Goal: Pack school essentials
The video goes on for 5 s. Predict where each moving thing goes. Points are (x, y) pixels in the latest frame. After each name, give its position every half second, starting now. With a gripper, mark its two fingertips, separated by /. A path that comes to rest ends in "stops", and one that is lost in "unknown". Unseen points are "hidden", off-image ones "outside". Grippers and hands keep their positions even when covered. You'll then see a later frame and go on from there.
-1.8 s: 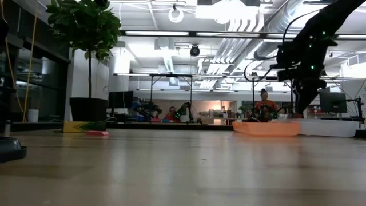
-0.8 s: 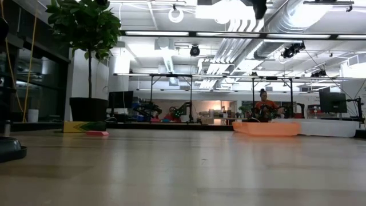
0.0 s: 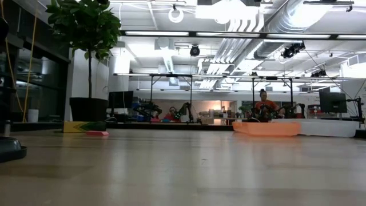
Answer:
yellow and green crayon box: (85, 127) (85, 127) (85, 127) (85, 127) (85, 127) (85, 127) (85, 126) (85, 126) (101, 102) (131, 59) (155, 36)
robot's left gripper: outside outside (108, 52)/(115, 39) (73, 95)/(85, 87) (59, 105)/(72, 101) (64, 112)/(77, 109) (62, 116)/(74, 113) (69, 113)/(70, 113) (90, 89)/(90, 89) (124, 37)/(124, 37) (144, 25)/(144, 25)
robot's right gripper: outside outside outside outside outside outside outside outside outside outside outside/(205, 10)

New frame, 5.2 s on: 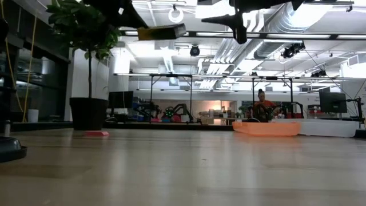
yellow and green crayon box: (162, 32) (165, 23) (171, 23) (172, 23) (172, 23) (194, 26) (257, 33) (326, 72) (311, 104) (307, 108) (305, 114)
robot's left gripper: (149, 21)/(149, 21) (152, 13)/(152, 13) (158, 13)/(158, 13) (158, 14)/(158, 14) (158, 14)/(158, 14) (151, 5)/outside outside stops
robot's right gripper: (200, 2)/(202, 19) outside/(198, 24) (176, 5)/(182, 29) (178, 11)/(182, 27) (180, 17)/(181, 24) (200, 20)/(201, 25) (254, 21)/(256, 25) (325, 64)/(329, 65) (310, 96)/(314, 96) (307, 99)/(311, 100) (306, 105)/(310, 107)

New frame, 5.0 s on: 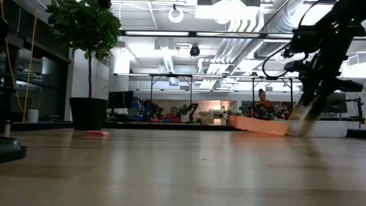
yellow and green crayon box: (305, 114) (305, 114) (305, 117) (314, 124) (318, 126) stops
robot's left gripper: outside outside outside outside outside outside outside outside outside (124, 48)/(116, 39) (112, 102)/(97, 99)
robot's right gripper: (306, 105)/(310, 107) (306, 105)/(311, 107) (300, 99)/(314, 103) (304, 85)/(317, 88) (255, 15)/(256, 30) outside outside outside outside outside outside

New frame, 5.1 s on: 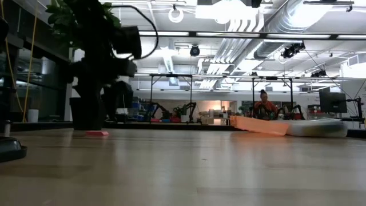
pink eraser: (97, 133) (97, 133) (98, 133) (100, 133) (100, 133) (103, 122) (131, 72) (152, 9) hidden hidden hidden
robot's left gripper: (113, 108)/(99, 106) (105, 125)/(91, 124) (104, 125)/(94, 124) (102, 125)/(95, 124) (100, 125)/(97, 124) (103, 118)/(100, 118) (131, 67)/(130, 65) outside outside outside outside
robot's right gripper: outside outside outside outside outside outside outside/(222, 1) outside/(195, 4) outside outside outside

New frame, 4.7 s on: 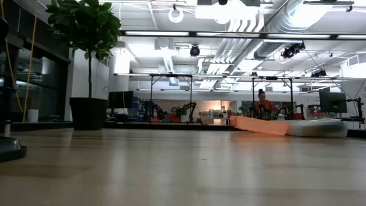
pink eraser: hidden hidden (172, 44) (182, 47) (186, 49) (188, 48) (203, 46) hidden hidden (270, 58) (297, 101)
robot's left gripper: outside outside (173, 34)/(174, 32) (186, 43)/(187, 41) (187, 41)/(188, 39) (190, 38)/(191, 35) (171, 24)/(172, 17) outside outside stops
robot's right gripper: outside outside (192, 24)/(199, 40) (184, 41)/(193, 57) (184, 41)/(191, 53) (187, 45)/(189, 49) (195, 48)/(195, 48) (229, 22)/(229, 22) outside (247, 35)/(247, 35) (309, 101)/(309, 101)

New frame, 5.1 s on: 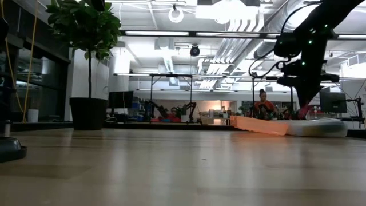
pink eraser: (304, 112) (311, 115) (308, 115) (308, 122) stops
robot's left gripper: outside outside outside outside outside outside outside outside outside (98, 19)/(98, 19) (100, 46)/(100, 46)
robot's right gripper: (304, 105)/(304, 105) (309, 113)/(311, 112) (303, 114)/(309, 113) (283, 90)/(293, 92) outside outside outside outside stops

